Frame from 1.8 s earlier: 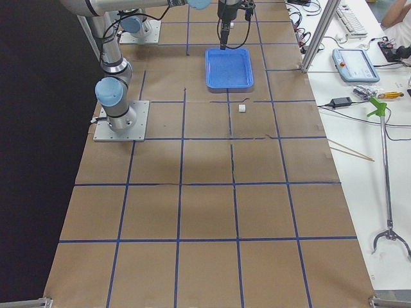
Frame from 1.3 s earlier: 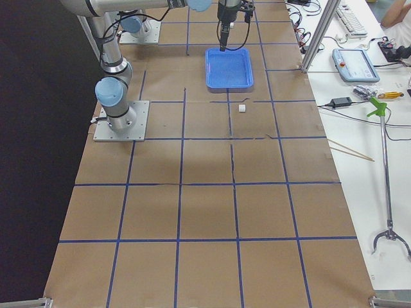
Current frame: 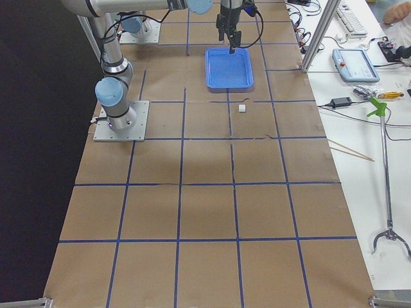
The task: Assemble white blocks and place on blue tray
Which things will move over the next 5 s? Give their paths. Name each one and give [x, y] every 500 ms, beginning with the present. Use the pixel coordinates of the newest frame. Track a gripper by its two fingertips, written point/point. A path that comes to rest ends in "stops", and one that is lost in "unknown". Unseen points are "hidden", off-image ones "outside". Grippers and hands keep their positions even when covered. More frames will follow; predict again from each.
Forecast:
white block: hidden hidden hidden [231, 25] [231, 25] [231, 25] [231, 25] [231, 30] [231, 38] [231, 46] [226, 55]
robot's left gripper: outside outside outside [224, 1]/[227, 8] [231, 10]/[233, 17] [232, 18]/[232, 25] [231, 23]/[231, 28] [231, 24]/[232, 27] [235, 30]/[234, 33] [232, 45]/[230, 48] [227, 56]/[222, 58]
robot's right gripper: [222, 41]/[231, 53] [226, 61]/[245, 67] [235, 79]/[255, 82] [242, 91]/[261, 94] [238, 101]/[254, 102] [234, 104]/[251, 103] [235, 106]/[251, 105] [235, 107]/[251, 106] [235, 108]/[251, 107] [237, 108]/[248, 108] [240, 108]/[246, 108]

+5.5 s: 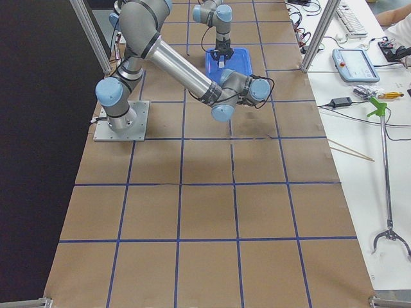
robot's left gripper: [224, 65]/[219, 65] [226, 66]/[220, 67] [230, 65]/[218, 66] [232, 47]/[217, 48] [227, 22]/[211, 24] [226, 0]/[211, 5] outside outside stops
robot's right gripper: [244, 103]/[250, 103] [241, 97]/[247, 97] [235, 94]/[241, 94] [233, 86]/[239, 86] [231, 73]/[237, 73] [227, 69]/[233, 70] [223, 71]/[229, 71] stops

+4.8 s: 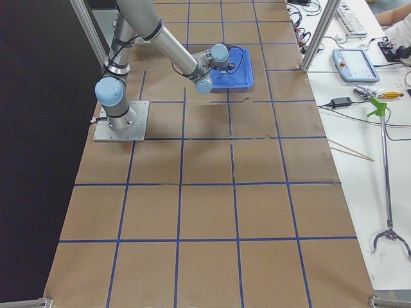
robot's right gripper: [221, 70]/[226, 70] [221, 70]/[226, 70] [221, 70]/[226, 70] [220, 70]/[226, 70] [220, 70]/[226, 70] [220, 70]/[226, 70] [220, 70]/[226, 70] [219, 69]/[229, 69] [220, 59]/[235, 63] [225, 51]/[235, 62] [224, 43]/[227, 57]

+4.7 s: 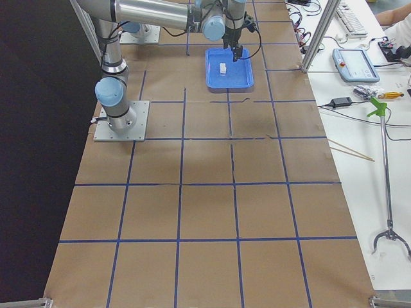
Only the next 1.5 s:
robot's right gripper: [226, 50]/[234, 62] [222, 38]/[224, 52] [218, 34]/[217, 46] [216, 39]/[215, 52]

